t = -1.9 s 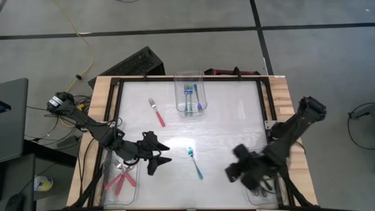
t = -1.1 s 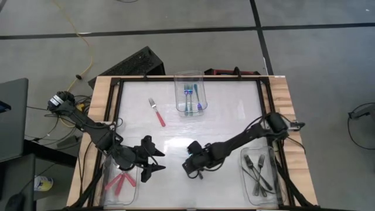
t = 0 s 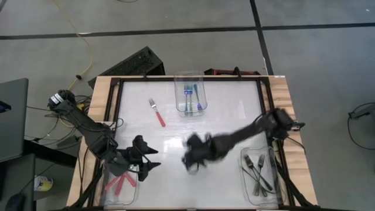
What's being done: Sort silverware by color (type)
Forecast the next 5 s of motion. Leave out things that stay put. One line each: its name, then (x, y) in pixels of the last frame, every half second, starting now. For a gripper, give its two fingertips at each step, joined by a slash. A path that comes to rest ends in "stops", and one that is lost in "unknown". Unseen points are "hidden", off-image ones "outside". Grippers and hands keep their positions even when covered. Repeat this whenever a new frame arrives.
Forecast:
red-handled fork: (157, 113) (157, 113) (157, 113) (157, 113) (157, 113) (157, 113) (157, 113) (157, 112) (156, 112) (149, 122) (133, 149)
robot's left gripper: (159, 152)/(161, 163) (165, 156)/(169, 165) (167, 154)/(171, 162) (170, 144)/(175, 149) (168, 120)/(176, 122) (155, 107)/(165, 107) (155, 114)/(164, 115) (153, 122)/(155, 122) (155, 116)/(156, 117) (155, 129)/(156, 129) (136, 174)/(137, 175)
robot's right gripper: (192, 149)/(192, 149) (188, 97)/(188, 97) (190, 87)/(191, 87) (195, 91)/(198, 87) (219, 96)/(221, 91) (239, 121)/(241, 117) (239, 128)/(242, 124) (236, 133)/(239, 129) (231, 135)/(234, 131) (224, 133)/(227, 129) (217, 131)/(219, 126)

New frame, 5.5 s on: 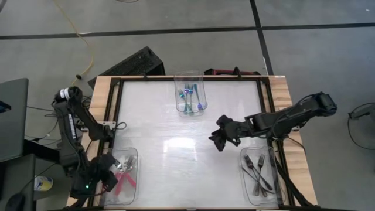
red-handled fork: (119, 177) (120, 177) (125, 185) stops
robot's left gripper: (116, 179)/(117, 180) (112, 175)/(115, 180) (144, 172)/(143, 181) (167, 131)/(167, 140) (146, 118)/(146, 118) (139, 120)/(139, 120) (145, 120)/(145, 120) (147, 125)/(147, 125) stops
robot's right gripper: (209, 138)/(212, 134) (203, 138)/(206, 136) (200, 145)/(201, 142) (210, 127)/(211, 122) (231, 107)/(231, 107) (231, 118)/(231, 118) (234, 124)/(234, 123) stops

